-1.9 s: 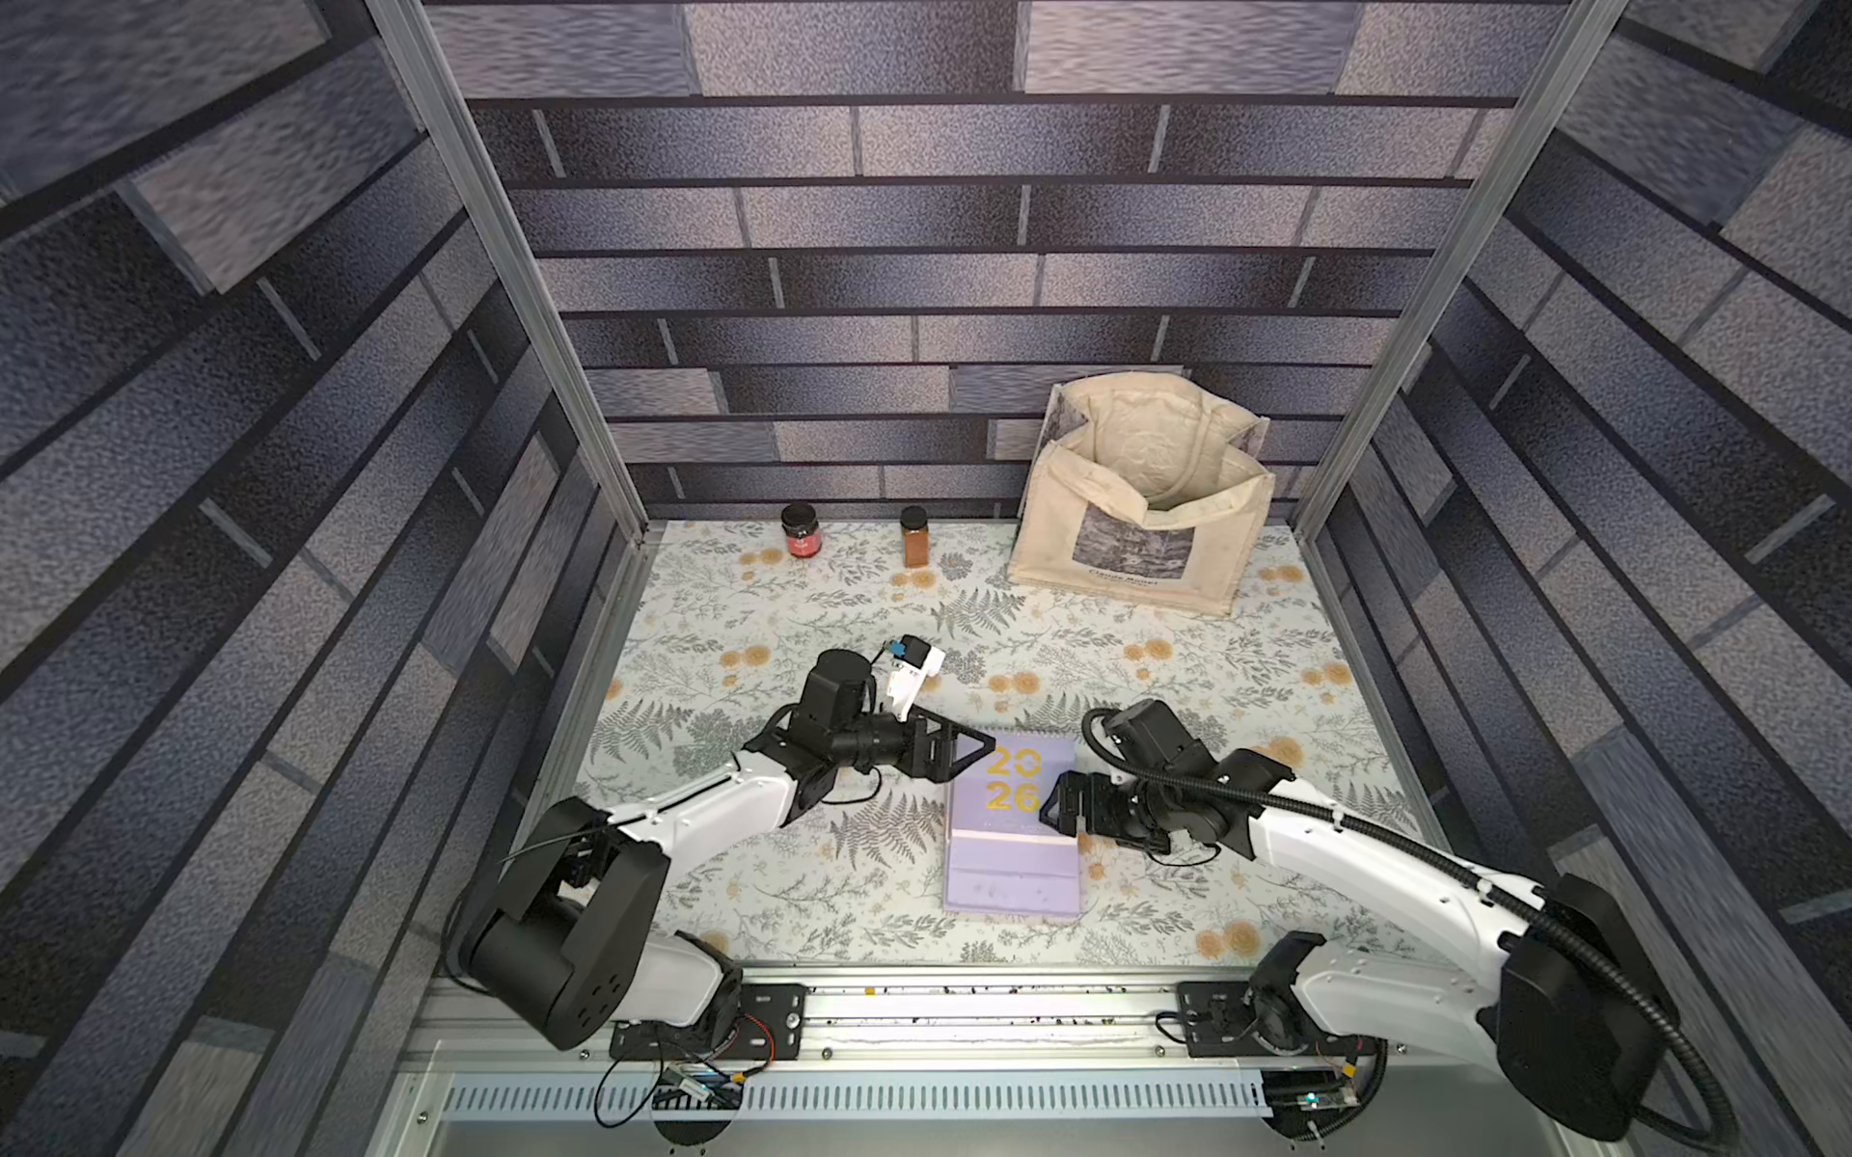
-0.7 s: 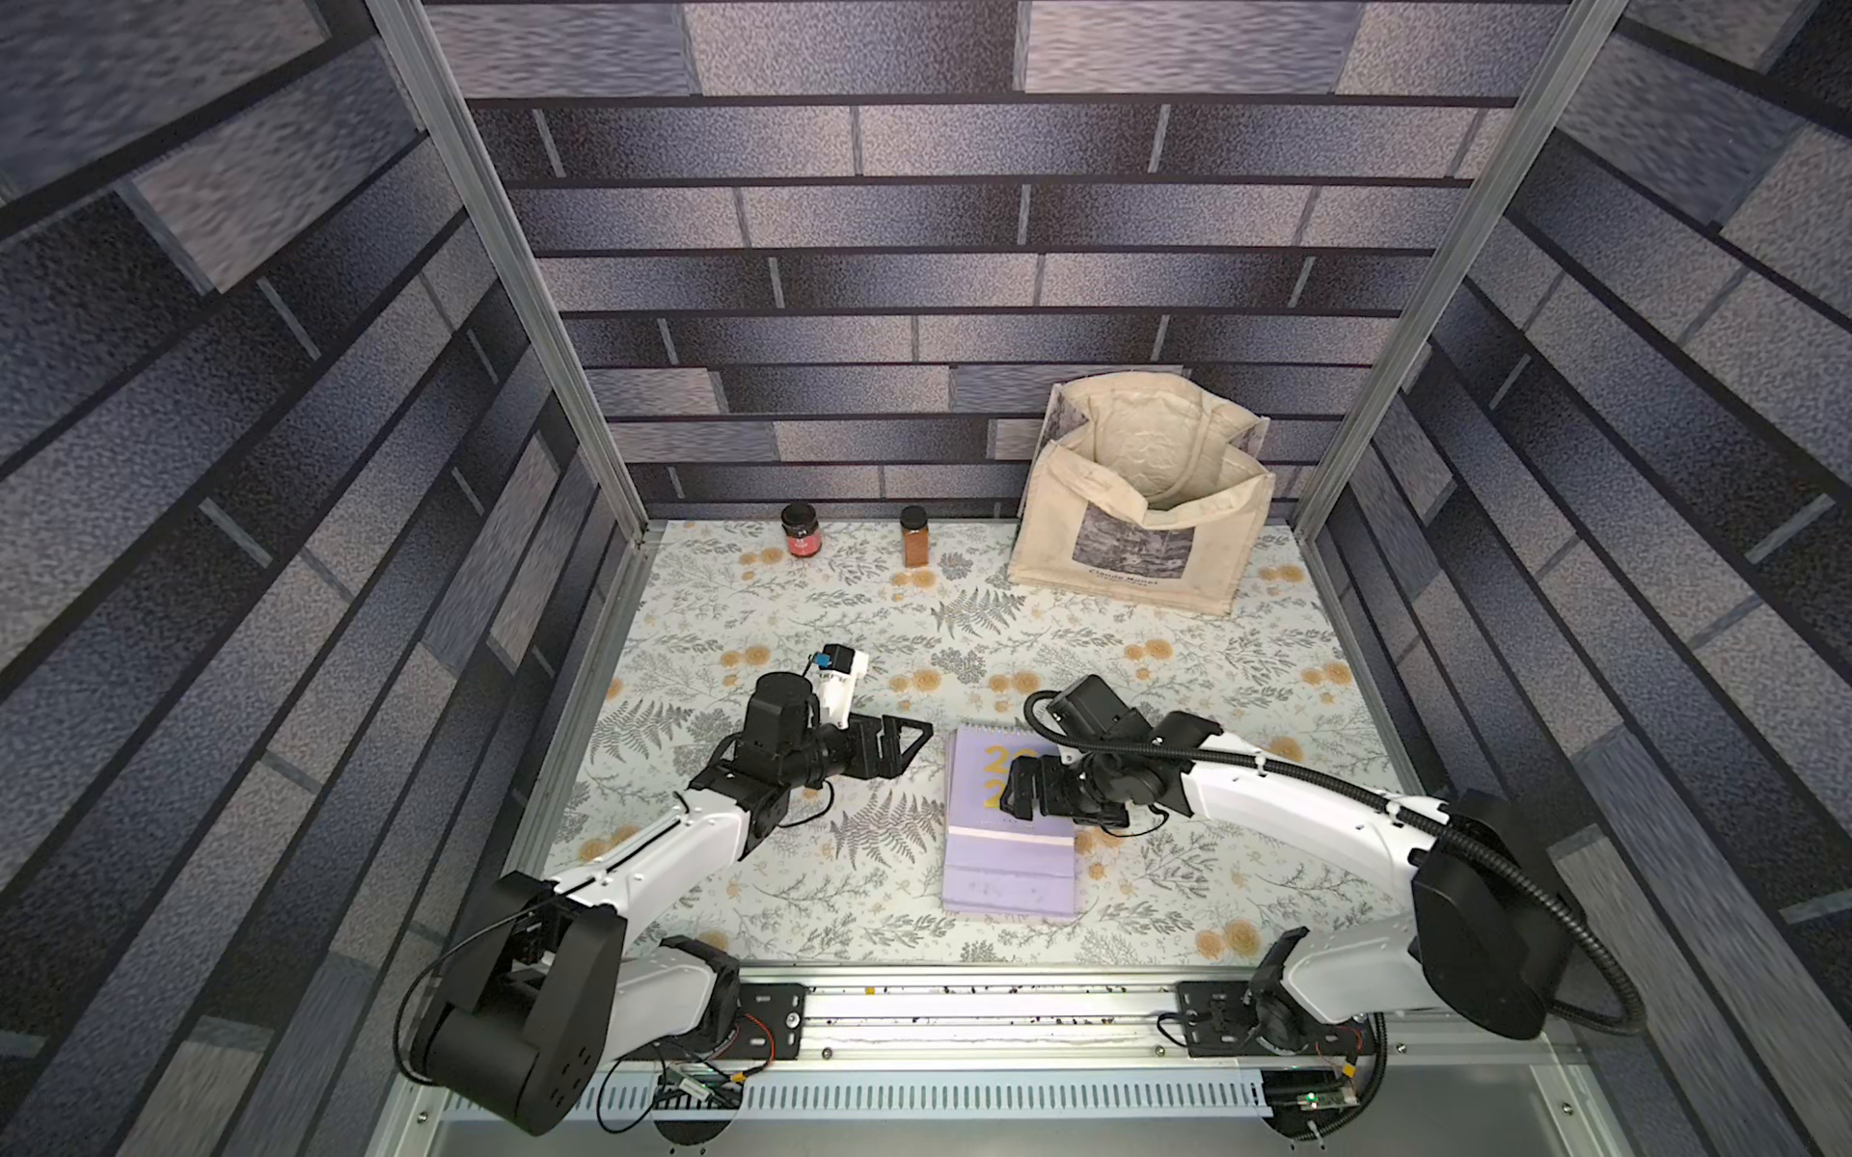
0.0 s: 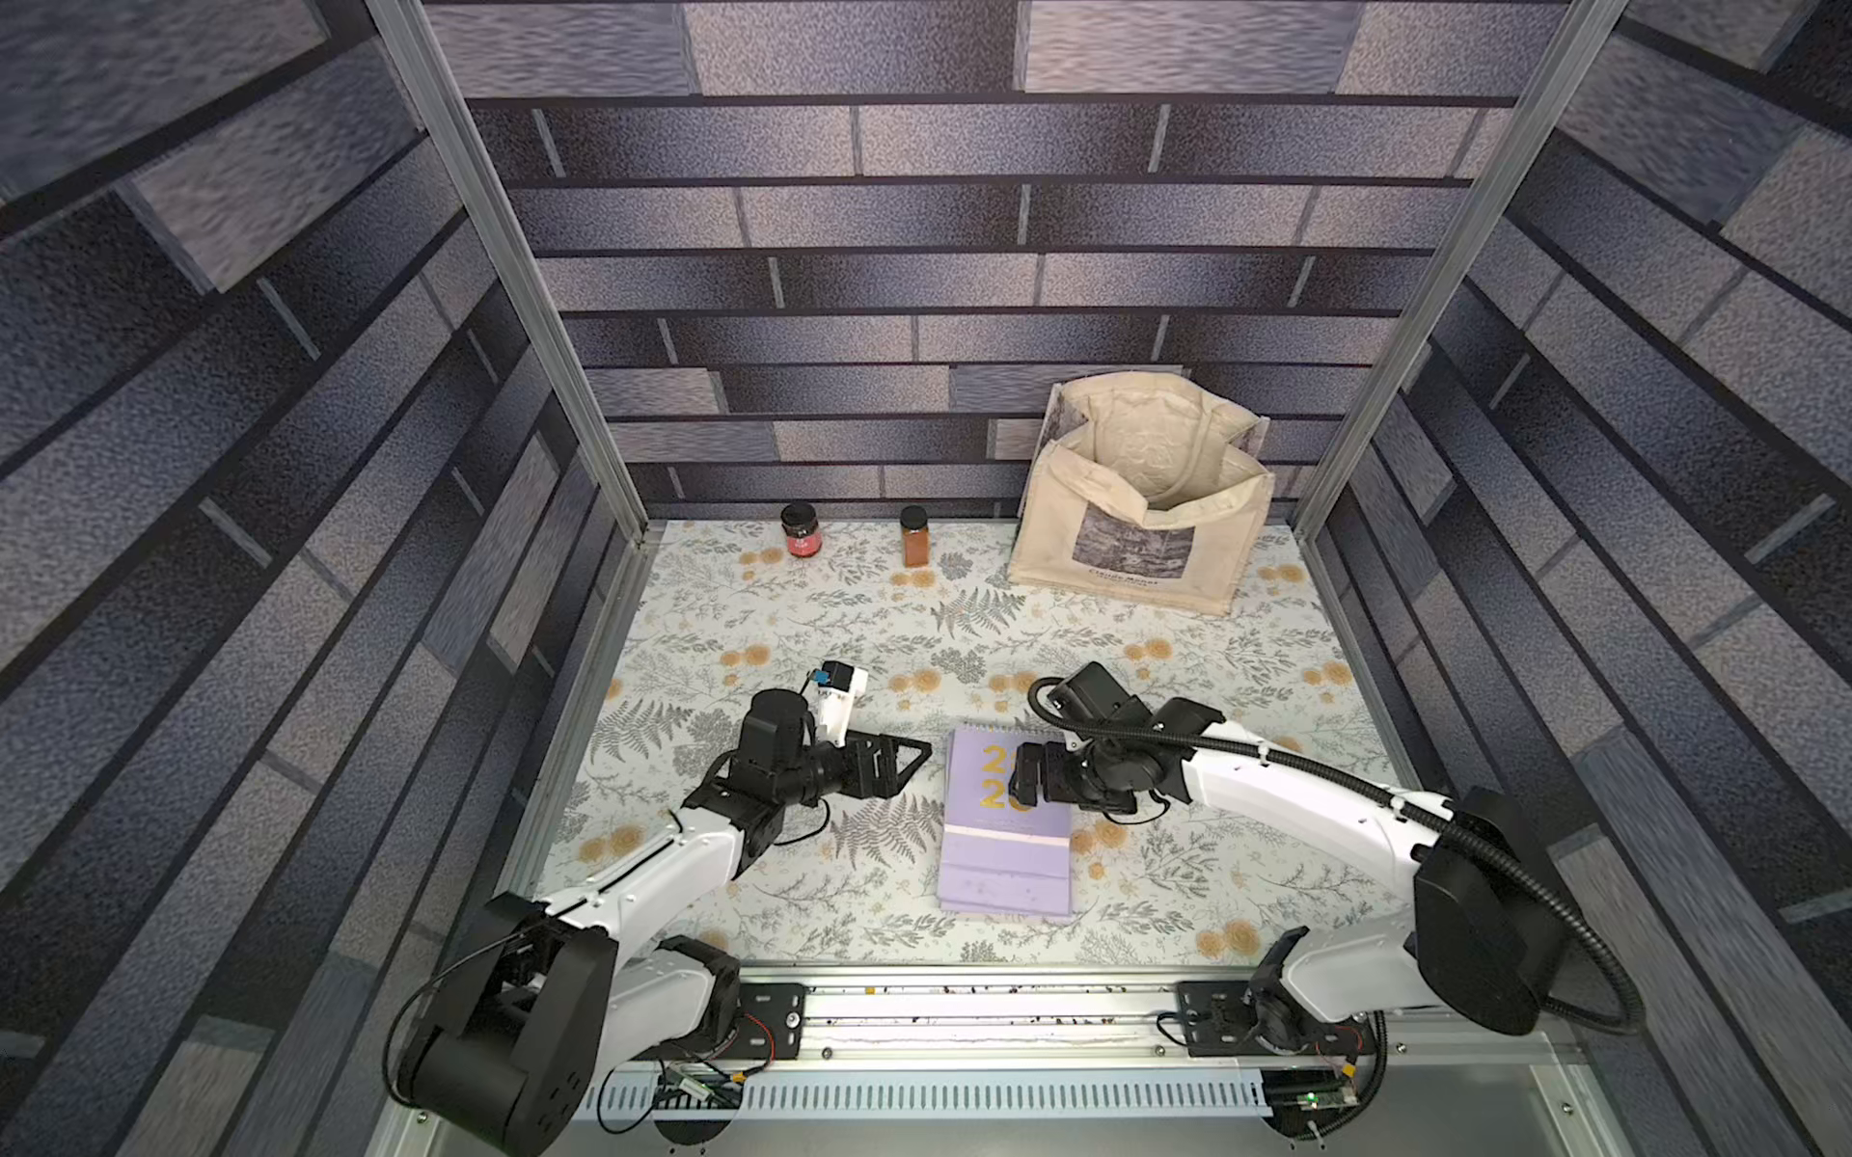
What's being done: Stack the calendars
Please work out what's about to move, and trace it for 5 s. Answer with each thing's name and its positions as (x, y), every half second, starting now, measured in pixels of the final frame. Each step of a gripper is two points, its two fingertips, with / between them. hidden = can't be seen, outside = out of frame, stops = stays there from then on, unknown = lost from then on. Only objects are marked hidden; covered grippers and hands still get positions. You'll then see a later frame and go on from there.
robot's left gripper: (884, 744)/(930, 751) (906, 797)/(953, 816) (915, 823)/(963, 845) (914, 809)/(962, 832) (855, 758)/(911, 764) (825, 751)/(884, 747) stops
robot's right gripper: (1013, 787)/(1082, 795) (1002, 762)/(1070, 768) (998, 753)/(1066, 757) (986, 691)/(1053, 692) (940, 676)/(1001, 672) (909, 704)/(968, 695) (913, 732)/(972, 722) (915, 731)/(974, 721) (906, 721)/(966, 712) (910, 743)/(970, 732) (926, 729)/(989, 718)

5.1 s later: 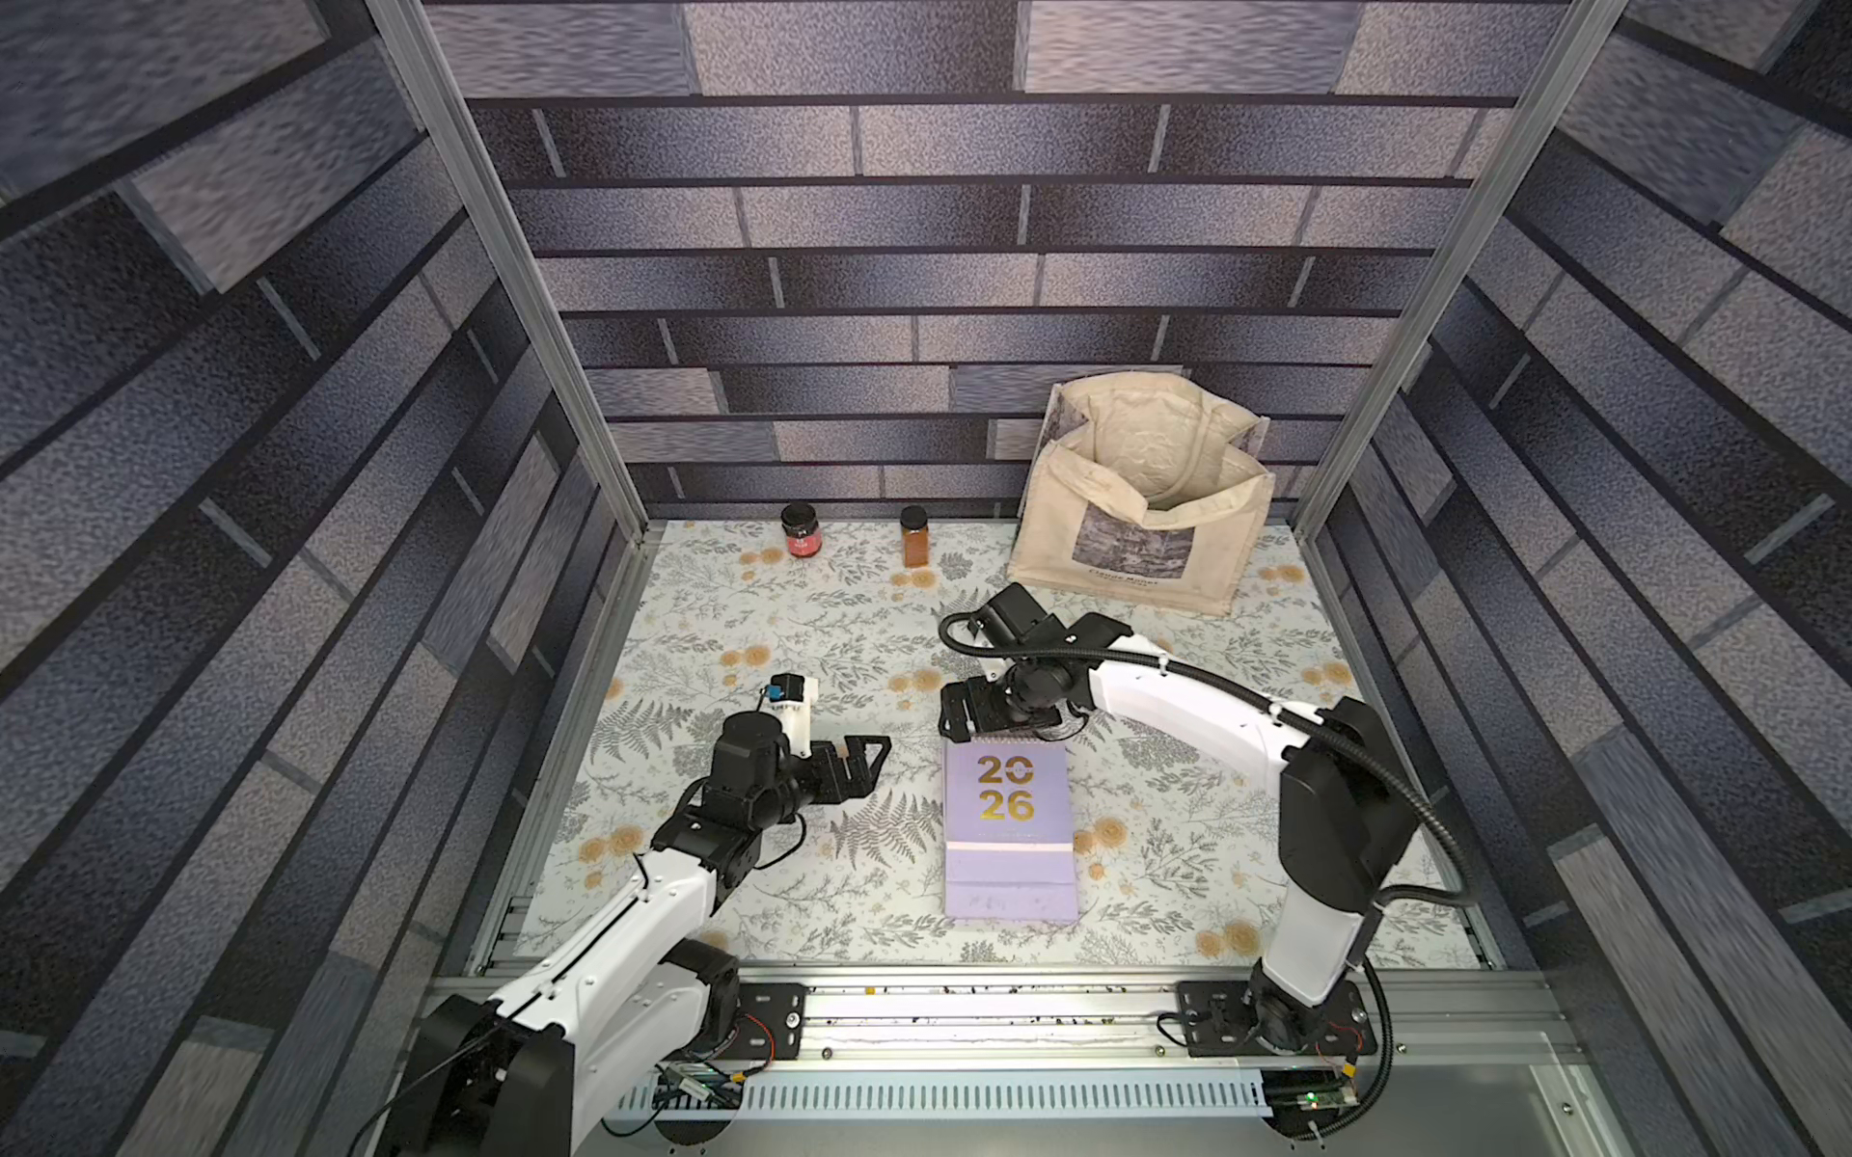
robot's left gripper: (833, 748)/(888, 744) (894, 729)/(942, 728) (934, 737)/(979, 740) (946, 749)/(990, 753) (936, 750)/(983, 752) (938, 752)/(984, 754) (946, 743)/(992, 747) (941, 741)/(988, 744) (881, 723)/(932, 718) (872, 729)/(923, 723) (918, 741)/(964, 742)
robot's right gripper: (945, 726)/(1010, 717) (1023, 737)/(1092, 737) (1049, 766)/(1119, 770) (1050, 770)/(1120, 776) (1042, 770)/(1110, 777) (1040, 769)/(1108, 776) (1036, 767)/(1102, 774) (1026, 770)/(1092, 777) (1006, 763)/(1071, 768) (1002, 754)/(1068, 758) (1024, 800)/(1091, 804)

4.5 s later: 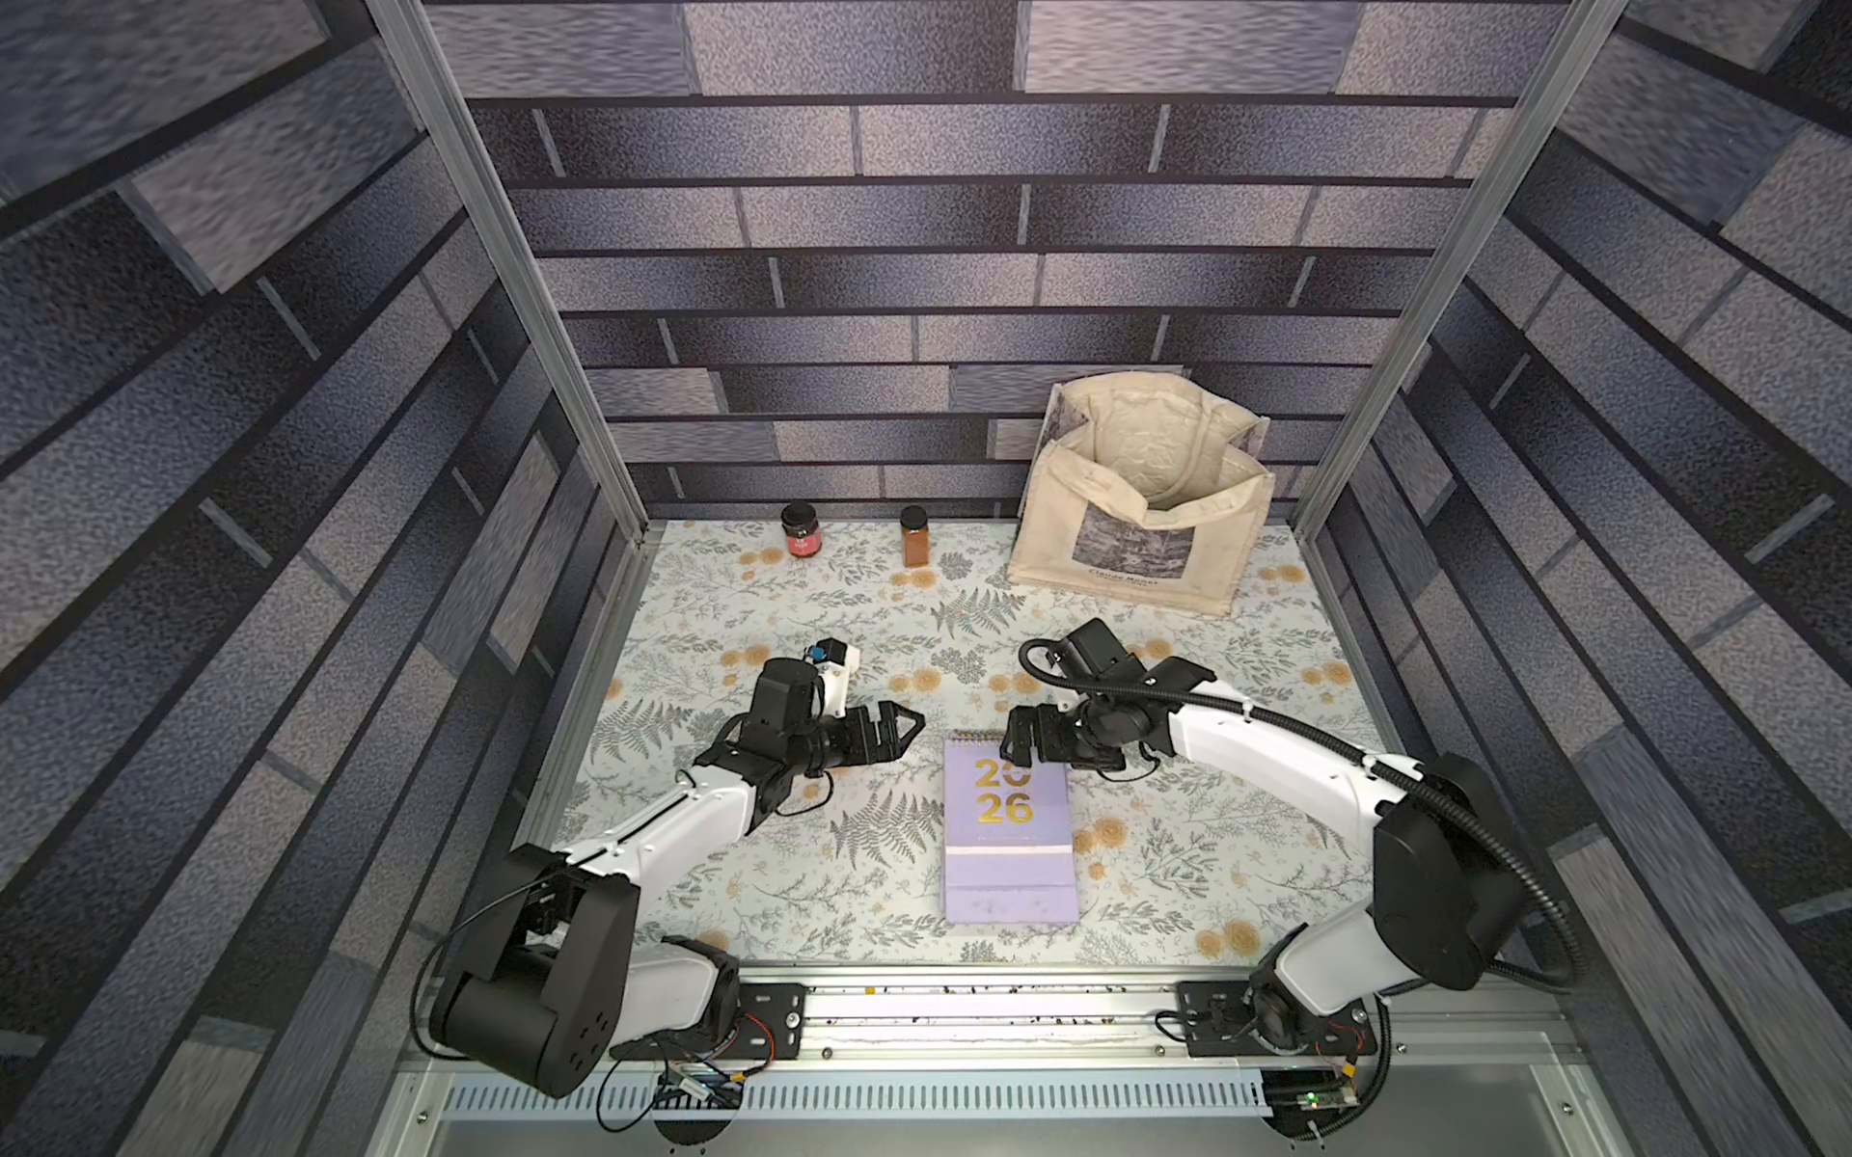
robot's left gripper: (872, 729)/(923, 723) (918, 741)/(964, 742) (930, 744)/(977, 744) (942, 745)/(988, 745) (948, 742)/(994, 743) (944, 742)/(991, 743) (944, 736)/(992, 737) stops
robot's right gripper: (1002, 754)/(1068, 758) (1023, 800)/(1091, 804) (1011, 833)/(1080, 834) (1005, 842)/(1074, 842) (1004, 844)/(1073, 844) (1005, 844)/(1074, 843) (1004, 864)/(1074, 862) stops

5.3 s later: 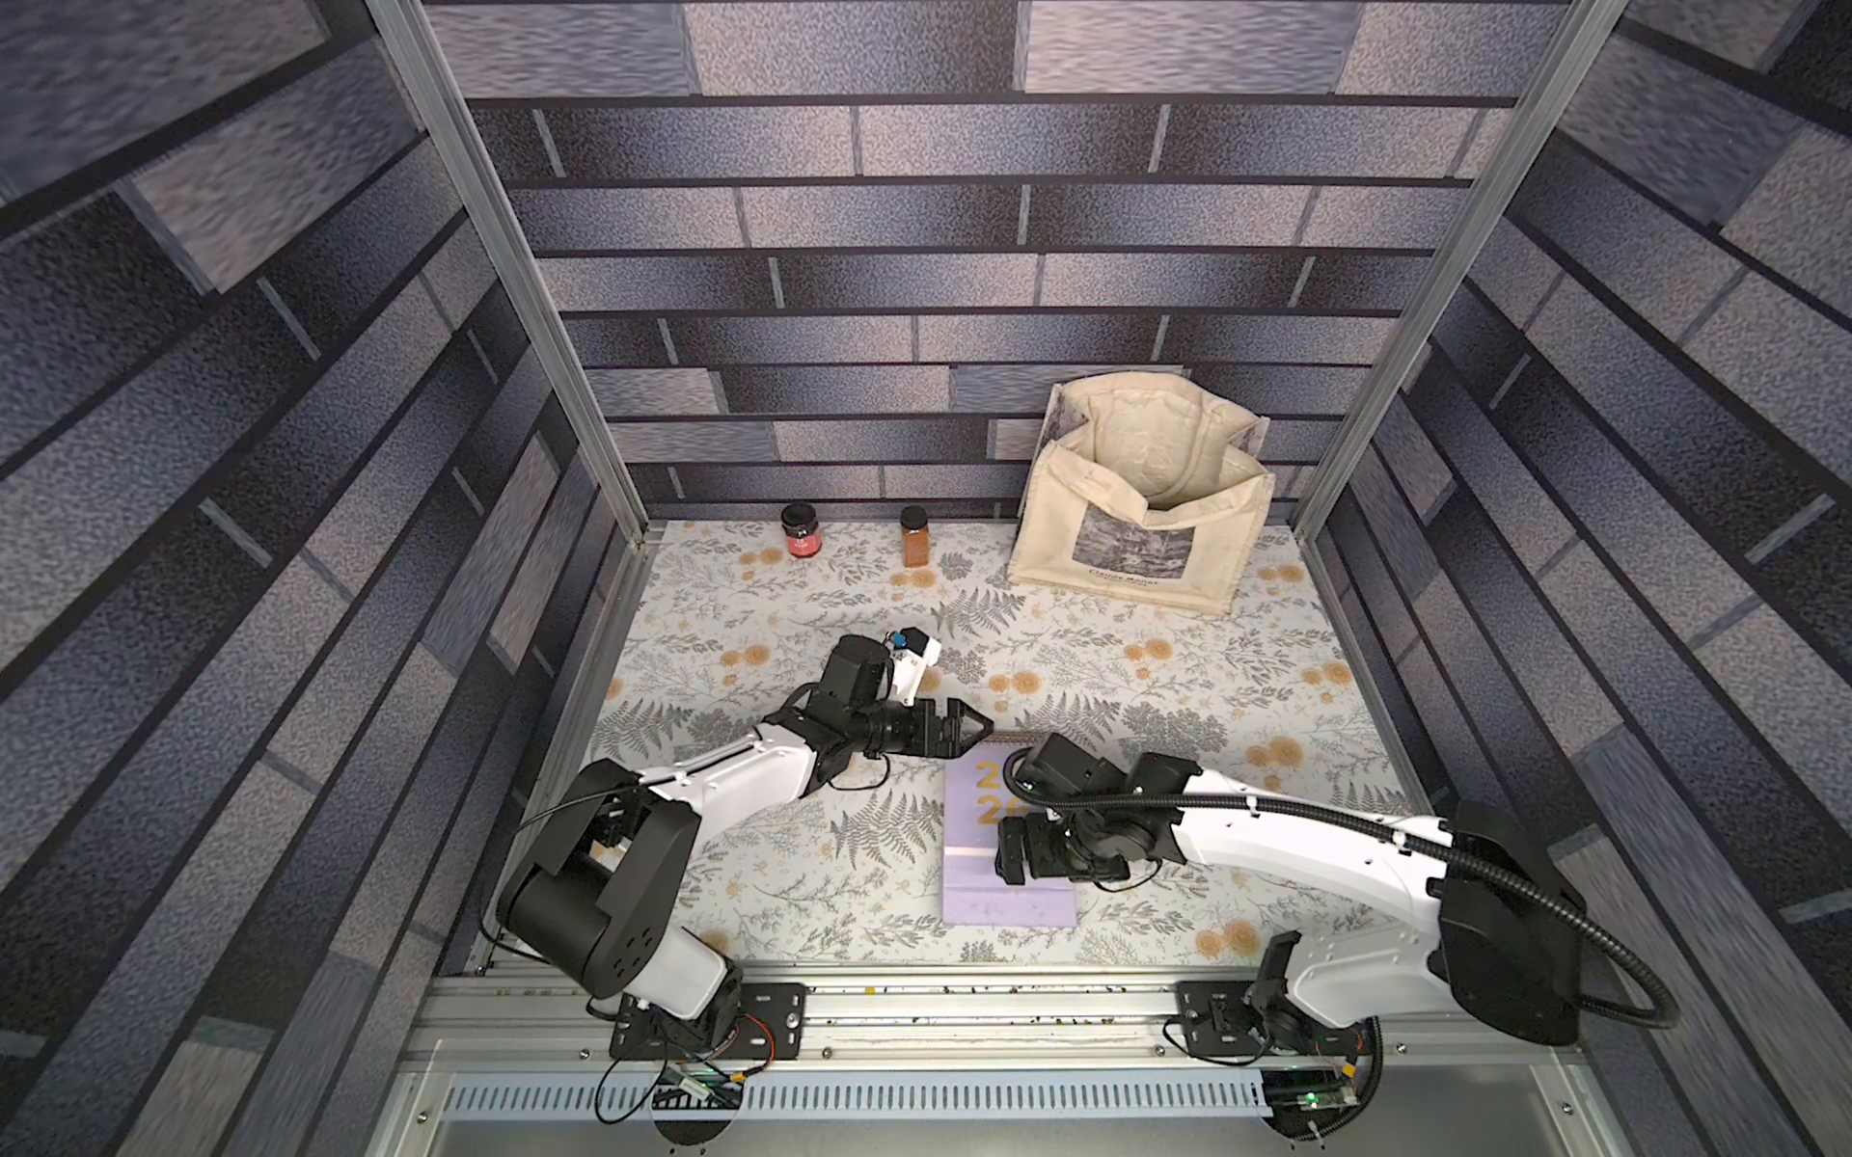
robot's left gripper: (943, 725)/(991, 727) (912, 698)/(961, 699) (871, 680)/(921, 676) (857, 674)/(907, 668) (850, 670)/(900, 664) (845, 669)/(895, 662) (843, 669)/(893, 662) (816, 653)/(871, 647) (703, 690)/(770, 675) (699, 692)/(763, 677) (805, 652)/(858, 637)
robot's right gripper: (998, 869)/(1071, 867) (1026, 847)/(1101, 845) (987, 938)/(1061, 905) (951, 973)/(1028, 944) (947, 978)/(1019, 953) (947, 965)/(1024, 941) (947, 954)/(1024, 931) (979, 837)/(1051, 813) (1130, 677)/(1202, 678) (1165, 675)/(1233, 681) (1145, 680)/(1211, 690)

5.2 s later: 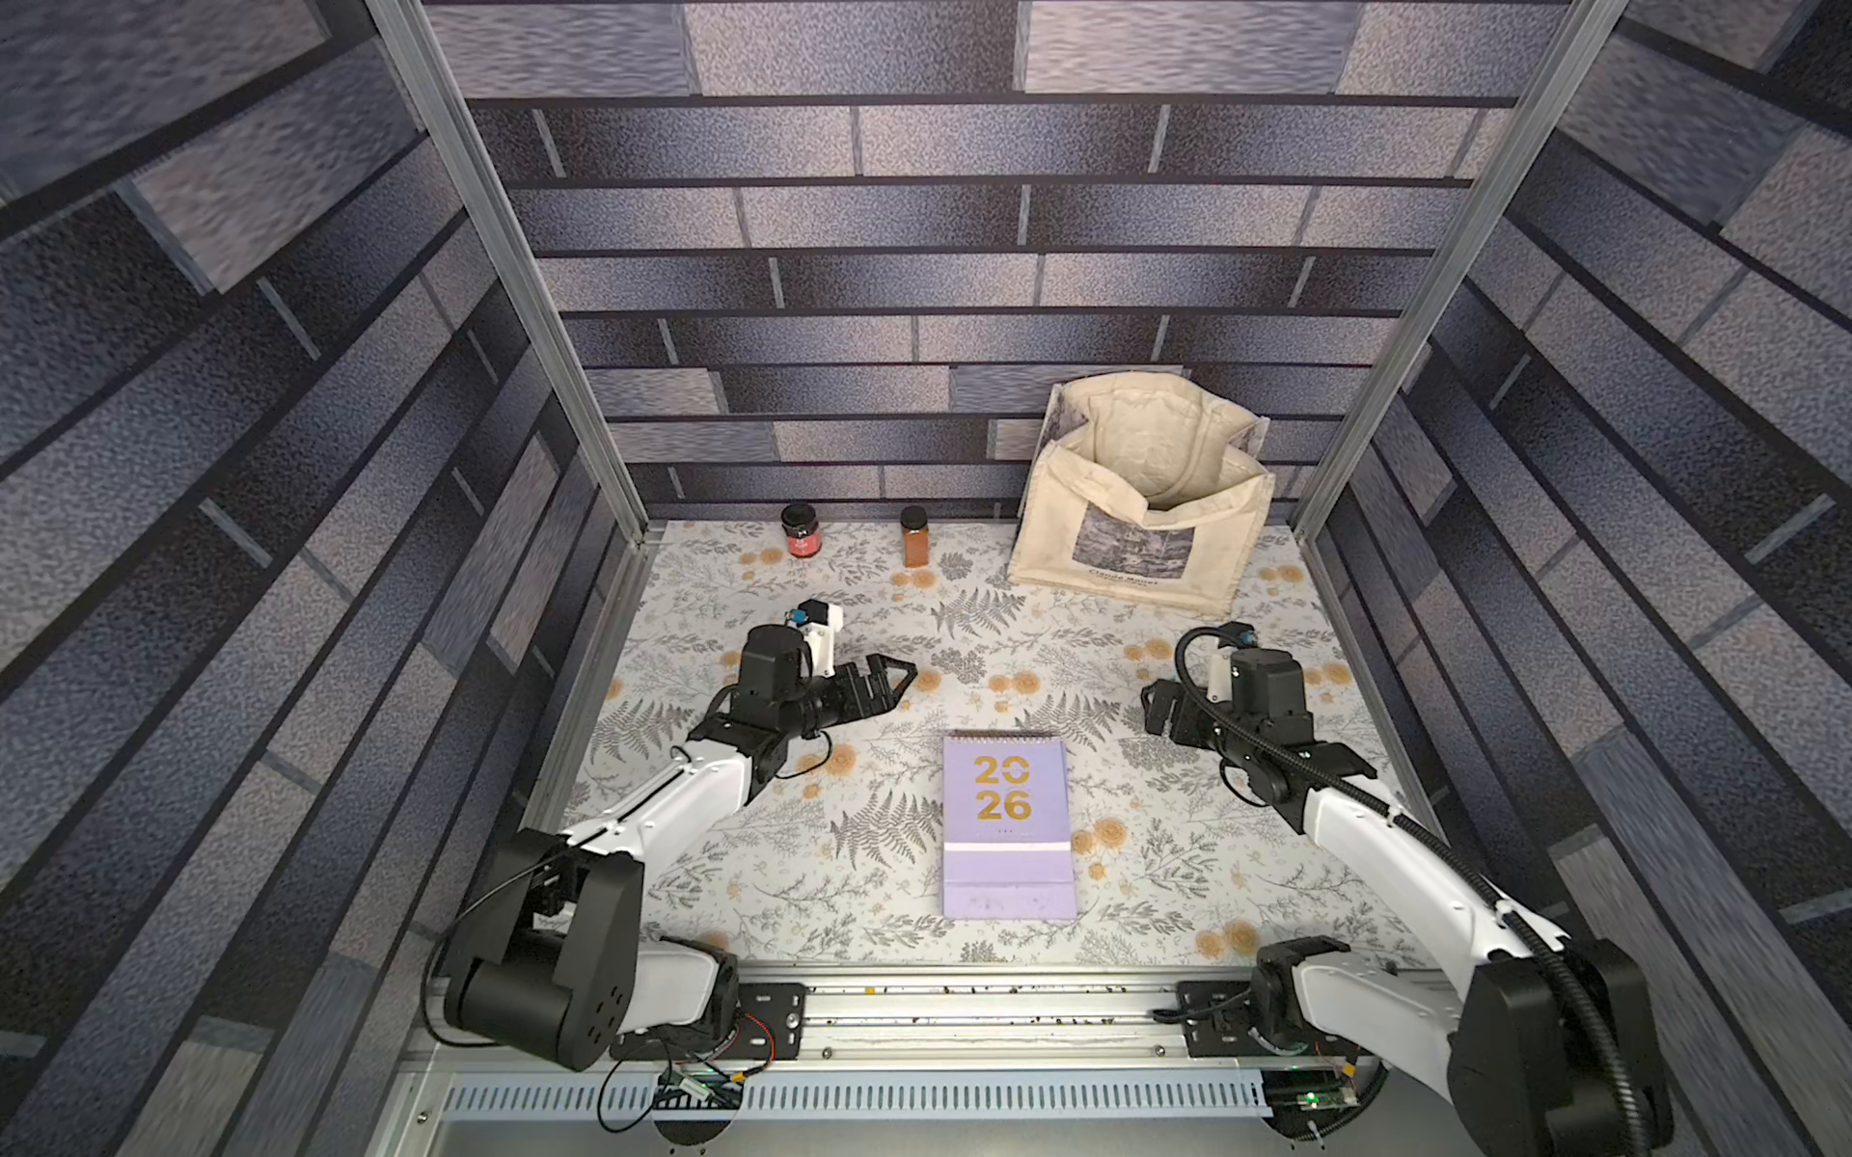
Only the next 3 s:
robot's left gripper: (867, 685)/(915, 671) (934, 741)/(979, 729) (934, 761)/(983, 749) (943, 758)/(991, 747) (946, 762)/(996, 753) (793, 667)/(853, 659) (693, 676)/(760, 663)

